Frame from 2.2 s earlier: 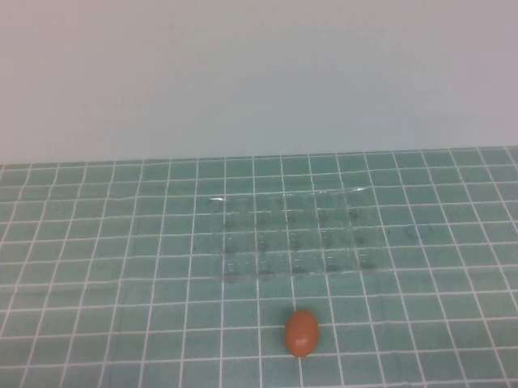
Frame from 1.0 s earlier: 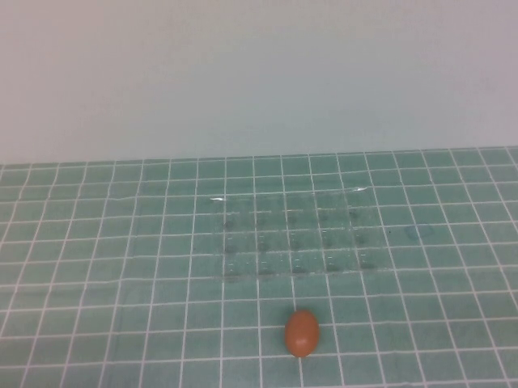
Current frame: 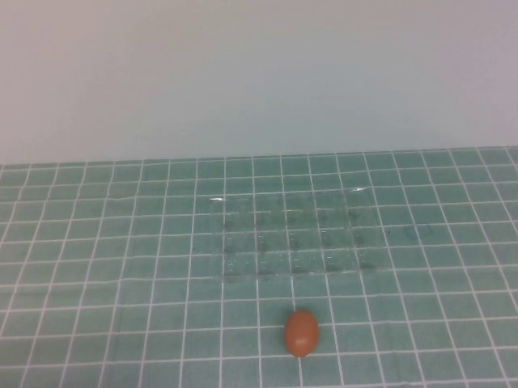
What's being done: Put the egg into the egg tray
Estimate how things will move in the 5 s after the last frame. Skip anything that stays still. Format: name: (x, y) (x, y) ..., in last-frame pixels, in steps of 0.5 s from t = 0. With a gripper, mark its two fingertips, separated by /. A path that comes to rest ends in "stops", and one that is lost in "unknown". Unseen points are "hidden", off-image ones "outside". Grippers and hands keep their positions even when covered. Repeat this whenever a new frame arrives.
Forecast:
robot's right gripper: outside outside outside outside (402, 307)/(402, 307) (322, 298)/(322, 298) (289, 323)/(318, 324) (276, 318)/(313, 318) (285, 320)/(321, 319) (280, 333)/(315, 332) (282, 334)/(312, 331)

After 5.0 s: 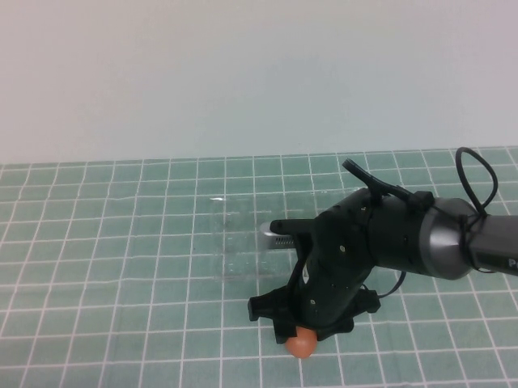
brown egg: (301, 335) (301, 334) (301, 332) (224, 172) (220, 159) (202, 183) (207, 202) (219, 218) (231, 234) (230, 238) (224, 238)
robot's right gripper: (282, 334)/(312, 331) (282, 334)/(311, 331) (273, 316)/(300, 306) (218, 202)/(244, 190) (203, 160)/(229, 149) (190, 191)/(213, 177) (220, 239)/(241, 222) (218, 232)/(240, 216) (221, 241)/(242, 226) (225, 248)/(247, 238) (208, 247)/(229, 233)

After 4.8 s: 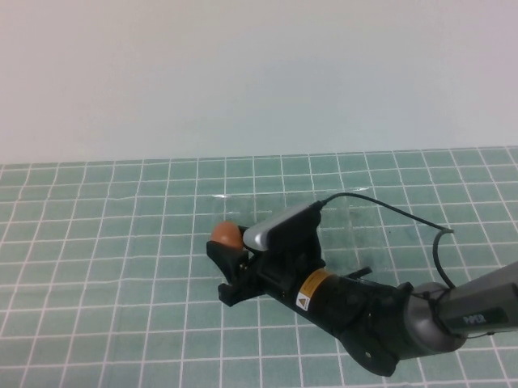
brown egg: (227, 238) (225, 239) (229, 241) (229, 242) (229, 245) (229, 253) stops
robot's right gripper: (213, 246)/(235, 234) (214, 244)/(235, 232) (215, 248)/(237, 237) (214, 248)/(238, 237) (214, 251)/(241, 239) (212, 252)/(243, 238) (217, 196)/(235, 184) (250, 152)/(250, 151) (251, 182)/(251, 182) (285, 194)/(285, 194) (502, 136)/(502, 136)

